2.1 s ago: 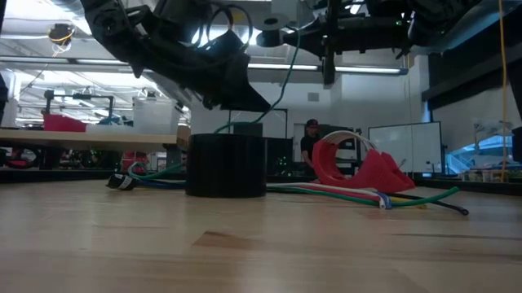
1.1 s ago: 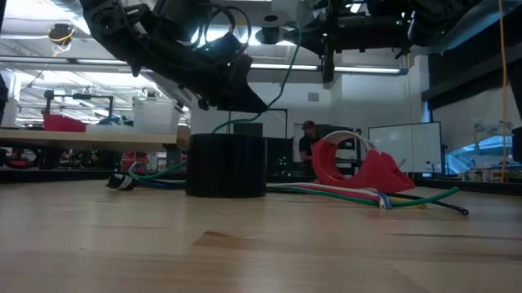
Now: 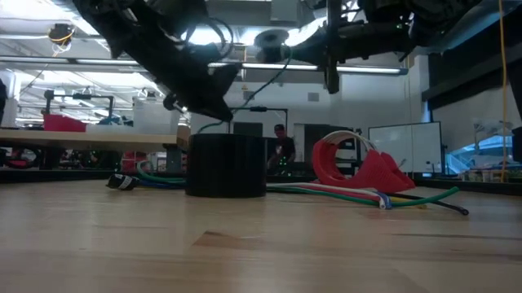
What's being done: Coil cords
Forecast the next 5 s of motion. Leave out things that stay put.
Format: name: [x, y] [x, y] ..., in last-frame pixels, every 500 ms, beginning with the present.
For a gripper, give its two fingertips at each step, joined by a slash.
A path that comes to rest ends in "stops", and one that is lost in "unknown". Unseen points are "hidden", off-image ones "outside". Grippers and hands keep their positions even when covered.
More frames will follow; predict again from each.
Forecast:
green cord: [214, 125] [204, 119] [202, 121] [201, 117] [192, 133] [184, 148] [189, 155] [203, 155] [216, 155] stops
black spool: [272, 46] [277, 81] [272, 73] [271, 66] [277, 81] [282, 95] [288, 105] [293, 110] [294, 106] [286, 93] [279, 80]
robot's left gripper: [230, 120]/[231, 120] [215, 115]/[215, 115] [219, 120]/[219, 120] [222, 116]/[222, 116] [205, 137]/[205, 137] [219, 127]/[219, 127] [238, 101]/[238, 101] [269, 104]/[269, 104] [299, 81]/[299, 81] [288, 101]/[288, 101] [264, 112]/[265, 112]
robot's right gripper: [286, 56]/[286, 56] [293, 85]/[293, 85] [289, 77]/[289, 77] [287, 71]/[287, 71] [288, 75]/[288, 75] [298, 96]/[298, 97] [306, 110]/[306, 110] [311, 114]/[311, 114] [305, 103]/[306, 103] [298, 87]/[298, 87] [294, 84]/[294, 85]

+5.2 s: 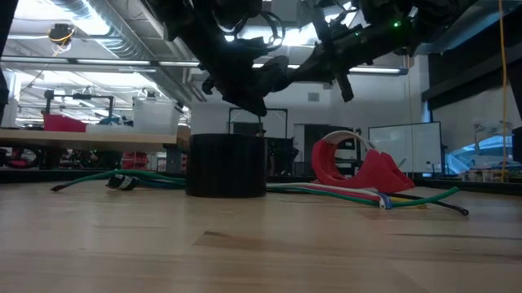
green cord: [216, 155] [212, 155] [209, 155] [205, 154] [204, 152] [203, 148] [202, 145] [204, 145] [204, 145] [204, 145] [201, 149]
black spool: [276, 75] [276, 71] [276, 68] [279, 76] [285, 93] [286, 98] [286, 103] stops
robot's left gripper: [262, 114]/[264, 114] [259, 113]/[267, 114] [261, 114]/[262, 114] [236, 119]/[236, 119] [244, 112]/[244, 112] [245, 110]/[246, 111] [250, 109]/[252, 110] [258, 115]/[260, 116] stops
robot's right gripper: [291, 78]/[291, 78] [289, 74]/[289, 74] [289, 72]/[289, 72] [294, 72]/[294, 72] [306, 99]/[306, 100] [305, 108]/[305, 108] stops

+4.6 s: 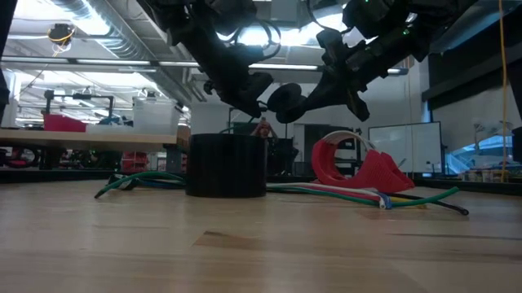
green cord: [204, 145] [201, 150] [200, 153] [200, 154] [201, 153] [201, 150] [204, 142] [208, 133] [212, 130] [218, 133] [226, 130]
black spool: [286, 103] [286, 103] [286, 103] [286, 102] [286, 102] [285, 102] [287, 103] [289, 104] [287, 113] [283, 125] [282, 123]
robot's left gripper: [257, 116]/[258, 116] [252, 121]/[256, 122] [236, 130]/[245, 133] [233, 134]/[241, 137] [229, 145]/[235, 150] [239, 140]/[239, 140] [238, 120]/[238, 120] [240, 115]/[240, 115] [255, 120]/[255, 120] [257, 116]/[257, 116] [271, 105]/[271, 105]
robot's right gripper: [305, 108]/[305, 108] [305, 108]/[305, 108] [305, 108]/[305, 108] [304, 108]/[305, 108] [304, 107]/[304, 107] [304, 107]/[304, 107] [304, 107]/[304, 107] [306, 111]/[307, 111] [305, 125]/[305, 125] [298, 130]/[299, 130] [296, 129]/[296, 129]

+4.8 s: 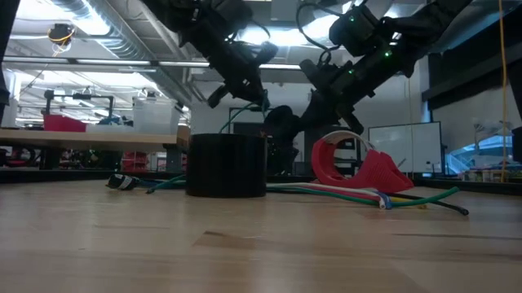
green cord: [224, 131] [228, 130] [233, 128] [237, 125] [241, 122] [245, 120] [248, 119] stops
black spool: [282, 125] [282, 122] [284, 120] [291, 121] [298, 122] [288, 116] [280, 109] [278, 98] [277, 88] [274, 80] [271, 74]
robot's left gripper: [269, 107]/[269, 107] [260, 109]/[260, 109] [269, 106]/[269, 106] [262, 118]/[262, 118] [284, 96]/[284, 96] [286, 90]/[286, 90] [296, 83]/[296, 83] [295, 87]/[296, 87] [288, 92]/[288, 92] [296, 83]/[297, 83] [294, 89]/[295, 89]
robot's right gripper: [297, 130]/[297, 130] [290, 122]/[290, 122] [301, 126]/[301, 126] [313, 127]/[313, 127] [311, 128]/[311, 128] [295, 120]/[295, 120] [294, 115]/[294, 115] [292, 108]/[293, 108] [288, 100]/[288, 101] [281, 90]/[281, 90] [278, 84]/[278, 84]

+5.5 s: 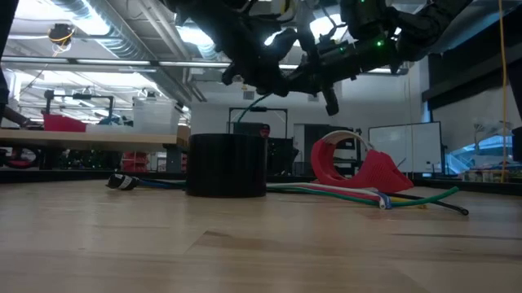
green cord: [242, 116] [232, 115] [223, 111] [220, 110] [225, 109] [231, 106] [237, 96] [230, 95] [224, 99] [224, 110] [228, 125]
black spool: [269, 77] [268, 80] [268, 80] [271, 87] [273, 86] [276, 81] [277, 79] [277, 86] [270, 71] [274, 86] [278, 120]
robot's left gripper: [286, 94]/[286, 94] [268, 109]/[268, 109] [248, 125]/[252, 126] [227, 132]/[232, 134] [224, 134]/[228, 136] [214, 134]/[219, 138] [230, 124]/[230, 124] [201, 128]/[202, 128] [195, 136]/[195, 136] [181, 146]/[181, 146] [204, 150]/[204, 150]
robot's right gripper: [278, 88]/[278, 88] [278, 90]/[278, 90] [278, 89]/[279, 90] [282, 92]/[282, 92] [286, 100]/[286, 101] [288, 87]/[288, 87] [288, 87]/[288, 87] [291, 94]/[291, 94] [283, 77]/[283, 77] [288, 88]/[288, 89] [299, 125]/[299, 125]

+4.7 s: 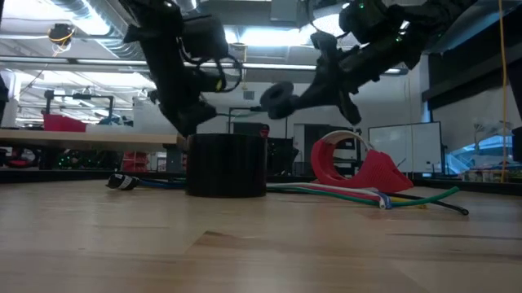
green cord: [225, 116] [230, 131] [225, 131] [224, 128] [241, 129] [254, 125] [279, 116] [288, 118] [294, 107] [295, 107] [292, 127]
black spool: [279, 100] [278, 133] [266, 125] [259, 112] [275, 133] [284, 143] [282, 142] [264, 121] [263, 116] [261, 103] [267, 98]
robot's left gripper: [193, 143]/[193, 143] [209, 150]/[209, 150] [205, 150]/[205, 150] [207, 158]/[207, 158] [229, 141]/[229, 141] [237, 128]/[237, 128] [265, 97]/[265, 97] [277, 99]/[277, 99] [285, 85]/[285, 85] [285, 86]/[285, 86] [279, 109]/[279, 109]
robot's right gripper: [297, 108]/[297, 108] [296, 142]/[296, 142] [281, 130]/[281, 130] [274, 118]/[275, 118] [289, 140]/[289, 140] [301, 147]/[302, 147] [298, 147]/[298, 147] [281, 131]/[281, 131] [279, 124]/[279, 124] [274, 110]/[274, 110] [280, 106]/[280, 107]

